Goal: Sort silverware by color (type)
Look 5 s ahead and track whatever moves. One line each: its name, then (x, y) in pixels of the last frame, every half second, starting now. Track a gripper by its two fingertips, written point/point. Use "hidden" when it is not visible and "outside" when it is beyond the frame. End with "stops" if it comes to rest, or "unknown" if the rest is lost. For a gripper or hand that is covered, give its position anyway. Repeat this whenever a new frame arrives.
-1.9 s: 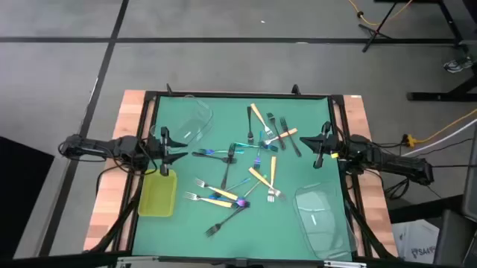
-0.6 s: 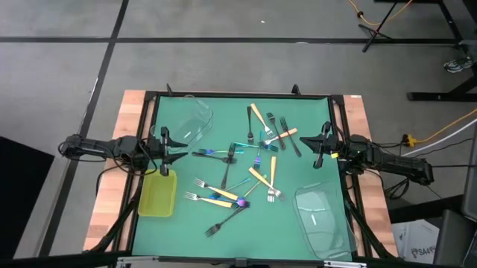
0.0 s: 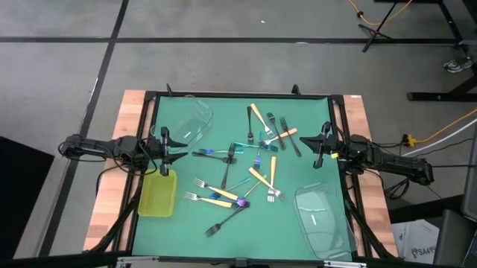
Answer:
robot's right gripper: (300, 139)/(300, 139) (300, 139)/(300, 139) (300, 140)/(300, 139) (299, 143)/(301, 134) (301, 139)/(304, 129) (307, 132)/(309, 123) (300, 117)/(308, 110) (294, 126)/(303, 119) (292, 134)/(301, 129) (290, 139)/(298, 134) (289, 140)/(295, 136)

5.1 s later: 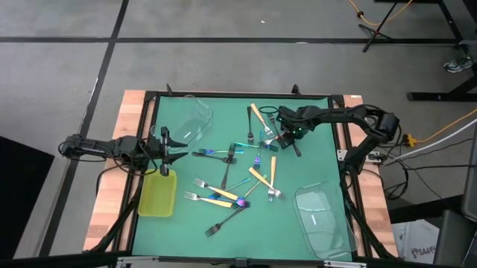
black fork: (291, 137) (291, 137) (291, 137) (292, 137) (292, 138) (296, 151) (306, 184) (320, 214) (324, 223) (321, 219) (320, 216)
robot's right gripper: (289, 140)/(294, 137) (289, 139)/(291, 138) (290, 139)/(291, 138) (291, 137)/(291, 137) (291, 136)/(291, 136) (292, 154)/(292, 154) (301, 186)/(301, 186) (318, 213)/(318, 213) (321, 226)/(321, 226) (321, 220)/(321, 220) (320, 216)/(320, 216)

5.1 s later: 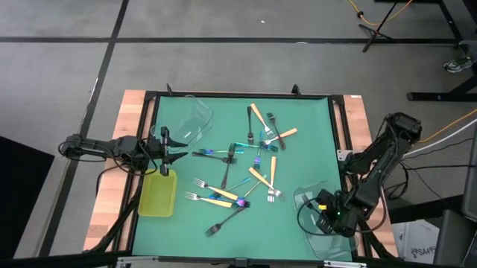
robot's right gripper: (320, 217)/(320, 217) (319, 217)/(319, 217) (318, 218)/(319, 216) (318, 218)/(319, 216) (319, 219)/(320, 217) (321, 220)/(321, 219) (319, 216)/(319, 214) (309, 187)/(309, 185) (308, 175)/(308, 170) (295, 155)/(298, 151) (289, 133)/(292, 130)

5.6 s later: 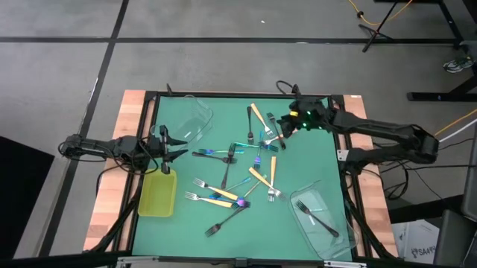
black fork: (277, 131) (277, 131) (277, 131) (277, 131) (277, 131) (277, 130) (277, 130) (278, 128) (278, 125) (276, 143) (285, 170)
robot's right gripper: (277, 121)/(281, 118) (274, 122)/(278, 119) (274, 129)/(278, 126) (274, 131)/(278, 128) (274, 131)/(278, 128) (275, 130)/(276, 129) (276, 129)/(276, 129) (275, 129)/(275, 129) (276, 126)/(276, 126) (273, 144)/(273, 144) (283, 171)/(283, 171)

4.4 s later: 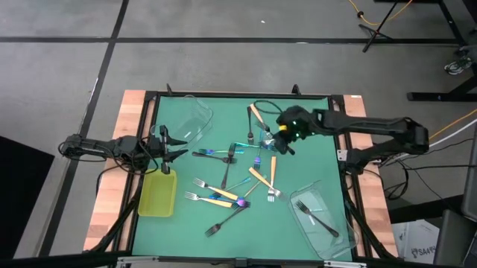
black fork: (275, 138) (281, 164) (297, 192) (309, 209) (312, 217) (314, 218) (316, 218) (317, 218) stops
robot's right gripper: (274, 139)/(274, 139) (279, 166)/(279, 166) (293, 193)/(293, 193) (312, 214)/(312, 214) (312, 221)/(312, 221) (321, 218)/(321, 218) (318, 218)/(318, 218) (316, 218)/(316, 218) (320, 220)/(320, 220) (322, 221)/(322, 221) (325, 222)/(325, 222)

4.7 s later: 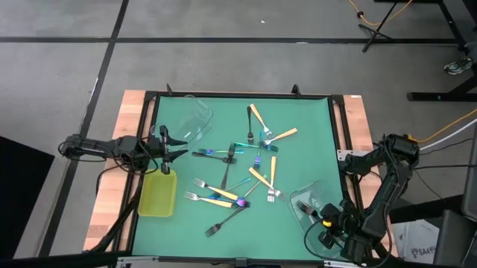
robot's left gripper: (188, 144)/(188, 150) (188, 144)/(188, 150) (188, 144)/(188, 150) (188, 143)/(188, 150) (183, 137)/(184, 144) (191, 146)/(190, 152) (207, 158)/(206, 165) (219, 177)/(218, 184) (216, 186)/(215, 192) stops
robot's right gripper: (322, 221)/(322, 221) (327, 223)/(327, 223) (326, 224)/(328, 221) (326, 225)/(329, 221) (328, 222)/(329, 218) (328, 213)/(329, 210) (316, 197)/(317, 193) (303, 173)/(305, 168) (296, 161)/(298, 157) (291, 156)/(291, 152) (291, 157)/(291, 153)

